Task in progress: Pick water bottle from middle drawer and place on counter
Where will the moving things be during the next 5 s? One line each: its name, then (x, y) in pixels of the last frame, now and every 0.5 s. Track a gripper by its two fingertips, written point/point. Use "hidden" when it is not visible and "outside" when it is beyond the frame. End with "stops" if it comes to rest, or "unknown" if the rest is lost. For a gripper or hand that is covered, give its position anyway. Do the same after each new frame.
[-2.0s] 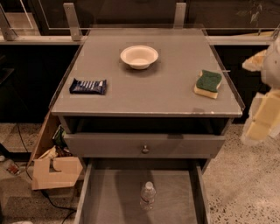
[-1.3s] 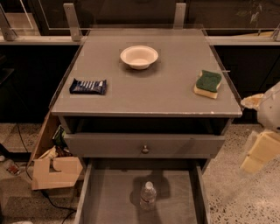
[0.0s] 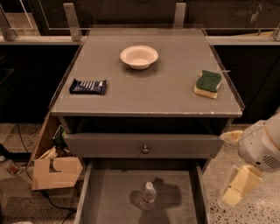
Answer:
white gripper with yellow padded fingers: (222, 205)/(221, 137) (213, 211)/(214, 144) (205, 214)/(209, 150) (198, 216)/(204, 156) (193, 217)/(201, 160) (189, 219)/(199, 164) (187, 222)/(198, 169) (181, 222)/(194, 174) (175, 222)/(189, 175) (171, 221)/(186, 177) (164, 222)/(180, 180)

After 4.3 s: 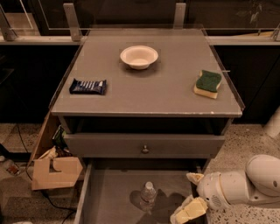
clear plastic water bottle: (148, 196) (148, 196) (148, 196) (148, 196) (148, 196) (148, 196) (148, 196) (148, 196) (145, 199) (142, 201) (141, 202)
white gripper with yellow padded fingers: (173, 221)/(188, 175) (166, 222)/(182, 179) (161, 222)/(177, 181) (152, 221)/(171, 183) (144, 217)/(165, 181) (139, 213)/(161, 179) (134, 211)/(156, 181) (131, 213)/(153, 183) (132, 208)/(147, 186) (132, 204)/(141, 190) (133, 203)/(140, 190)

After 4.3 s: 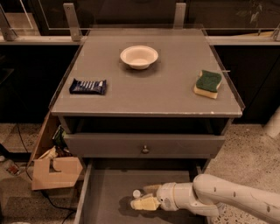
clear plastic water bottle: (142, 201) (141, 202) (141, 203) (140, 203) (140, 200) (143, 194) (152, 180) (155, 177) (161, 169) (165, 162) (169, 158)
white gripper with yellow padded fingers: (132, 204)/(141, 189) (133, 203)/(140, 190) (133, 202)/(139, 191) (133, 200)/(138, 190) (132, 196)/(137, 186) (136, 189)/(141, 180) (147, 175)/(151, 166) (149, 172)/(154, 163) (154, 164)/(159, 155) (158, 158)/(163, 148) (162, 153)/(167, 144)

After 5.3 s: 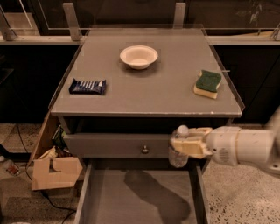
clear plastic water bottle: (180, 147) (188, 141) (194, 135) (199, 129) (204, 123) (204, 124) (208, 105) (212, 89) (208, 86) (195, 73) (183, 63)
white gripper with yellow padded fingers: (171, 142)/(177, 133) (180, 137)/(186, 127) (186, 131)/(192, 120) (190, 124)/(196, 114) (195, 118)/(201, 107) (195, 119)/(201, 107) (199, 99)/(205, 88) (203, 83)/(209, 72) (199, 79)/(205, 68) (185, 65)/(192, 54) (173, 53)/(179, 44)

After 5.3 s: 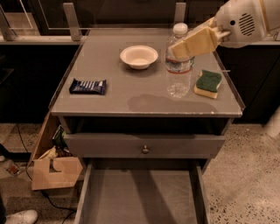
clear plastic water bottle: (179, 62) (167, 59) (161, 57) (156, 59) (150, 61) (145, 64) (140, 69) (138, 70) (135, 72) (134, 73) (133, 74)
white gripper with yellow padded fingers: (169, 52)/(175, 43) (158, 48)/(163, 40) (152, 46)/(157, 39) (147, 48)/(153, 40) (143, 49)/(148, 42) (138, 51)/(143, 44) (133, 56)/(139, 49) (131, 57)/(137, 50) (129, 59)/(134, 52) (128, 61)/(132, 53) (127, 62)/(132, 54)

